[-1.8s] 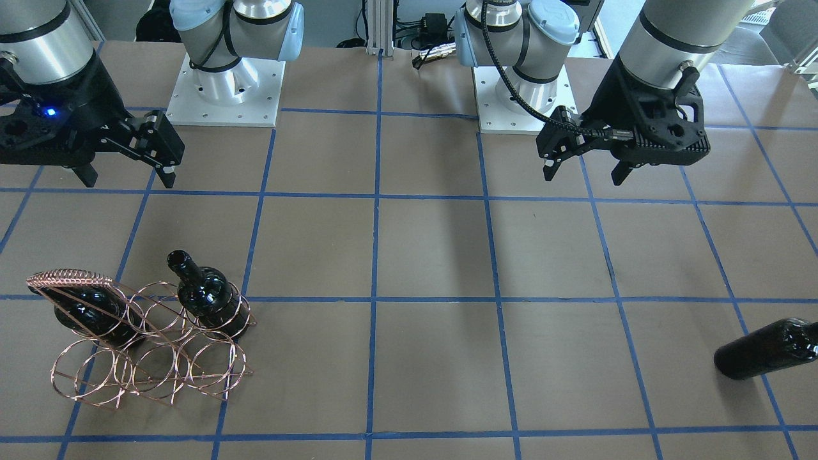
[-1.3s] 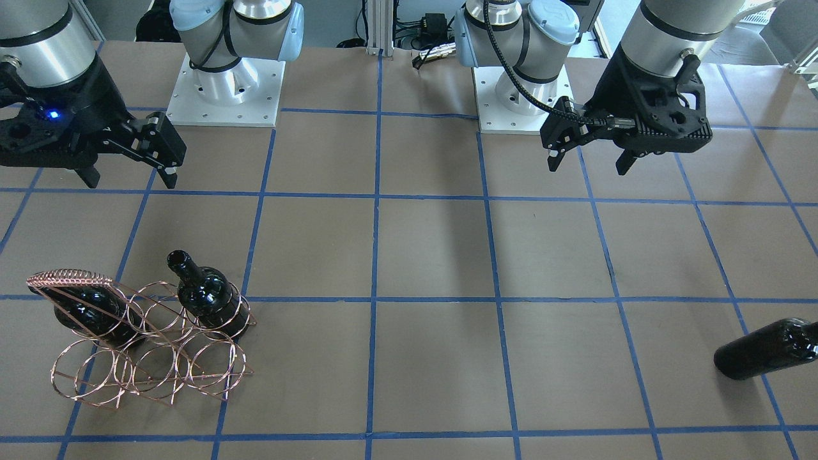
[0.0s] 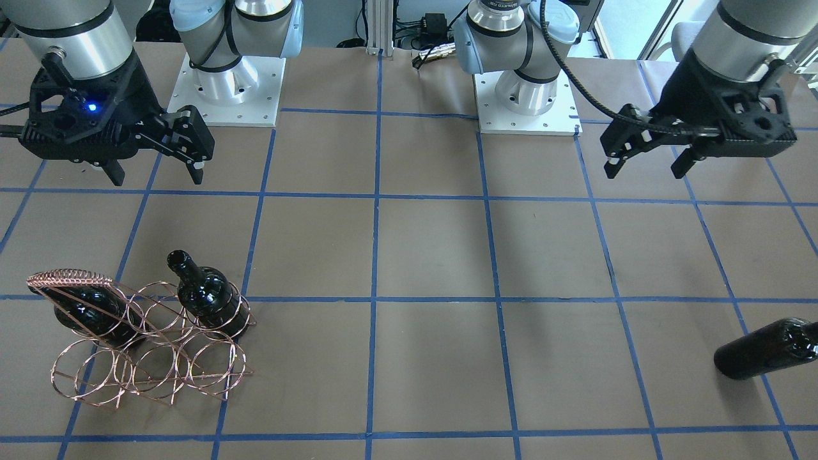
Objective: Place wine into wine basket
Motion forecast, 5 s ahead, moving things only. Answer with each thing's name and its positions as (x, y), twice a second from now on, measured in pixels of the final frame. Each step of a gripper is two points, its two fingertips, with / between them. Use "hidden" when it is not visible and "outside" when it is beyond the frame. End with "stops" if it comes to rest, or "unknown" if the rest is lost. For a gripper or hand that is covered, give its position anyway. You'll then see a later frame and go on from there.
robot's left gripper: (657, 174)/(595, 173) (775, 176)/(717, 178) outside/(806, 223) outside outside/(813, 315) outside/(808, 326) outside/(811, 327) outside/(812, 328) outside/(814, 329) stops

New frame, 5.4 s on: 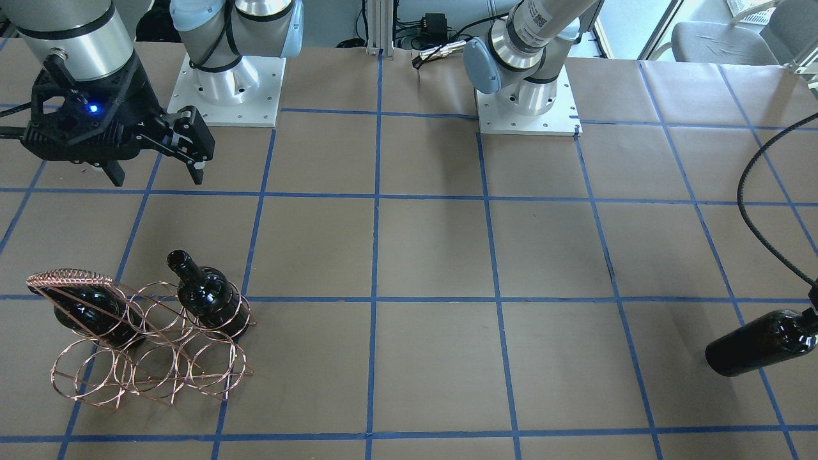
dark wine bottle: (773, 340) (673, 311) (572, 282) (507, 252) (489, 232) (488, 230) (488, 229) (487, 227) stops
robot's left gripper: outside/(811, 320) (753, 307)/(731, 308) (621, 270)/(600, 272) (536, 226)/(516, 228) (516, 206)/(497, 207) (511, 208)/(493, 209) (514, 206)/(495, 206) (514, 207)/(495, 207) (513, 207)/(494, 207) (528, 193)/(484, 194) (609, 178)/(547, 184)

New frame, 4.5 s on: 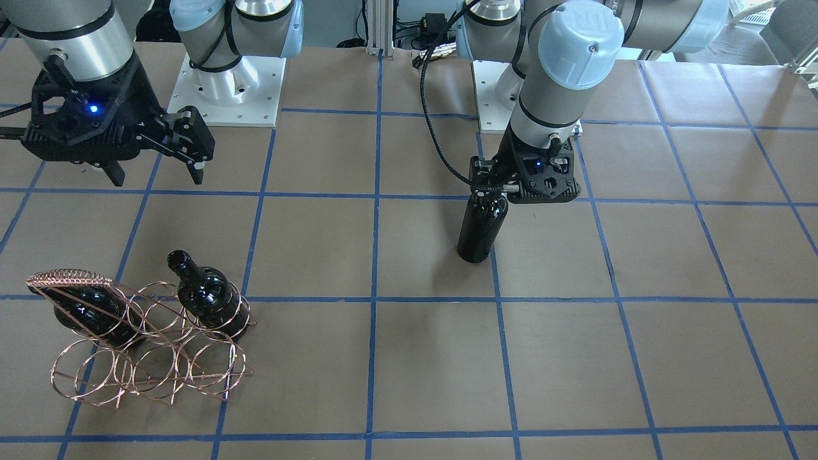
robot's left gripper: (527, 194)/(484, 196) (601, 179)/(539, 184) (701, 178)/(636, 187) (718, 182)/(657, 190) (728, 180)/(668, 186) (736, 179)/(675, 184) stops
robot's right gripper: (197, 179)/(124, 181) (196, 179)/(123, 180) (202, 170)/(132, 172) (210, 169)/(140, 170) (297, 188)/(227, 188) (452, 188)/(388, 183) (527, 175)/(468, 167) (534, 185)/(479, 178) (522, 191)/(471, 183) (516, 192)/(476, 186) (504, 192)/(487, 189)

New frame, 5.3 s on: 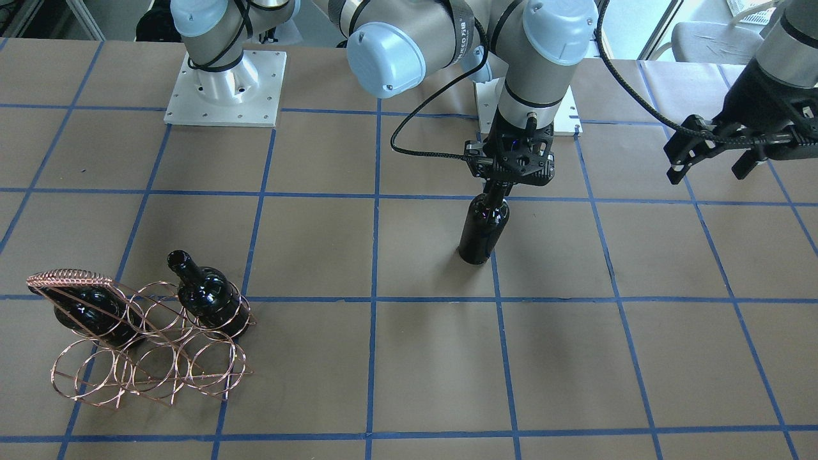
dark wine bottle: (484, 224) (463, 213) (372, 202) (272, 191) (172, 180) (143, 204) (130, 236) (118, 267) (130, 283) (142, 298) (144, 302)
robot's right gripper: (504, 190)/(487, 188) (460, 173)/(442, 170) (336, 144)/(317, 143) (215, 132)/(194, 132) (148, 133)/(124, 133) (92, 177)/(66, 178) (82, 216)/(56, 217) (87, 229)/(62, 230) (97, 240)/(72, 242) (111, 259)/(87, 260) (128, 270)/(104, 272)

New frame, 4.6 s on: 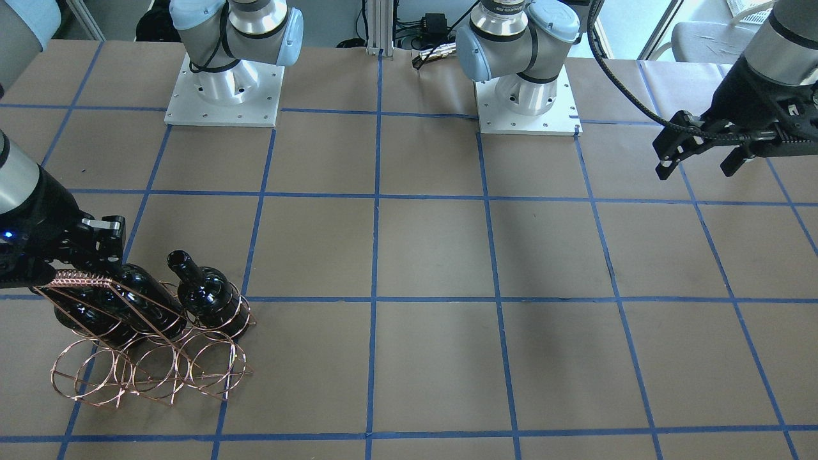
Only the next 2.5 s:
robot's left gripper: (722, 173)/(662, 177) (721, 173)/(662, 177) (719, 174)/(660, 177) (713, 174)/(653, 177) (662, 166)/(599, 167) (609, 151)/(547, 151)
robot's right gripper: (115, 263)/(92, 265) (129, 270)/(104, 272) (136, 270)/(86, 275) (122, 208)/(42, 212) (130, 136)/(49, 134) (209, 149)/(135, 147)

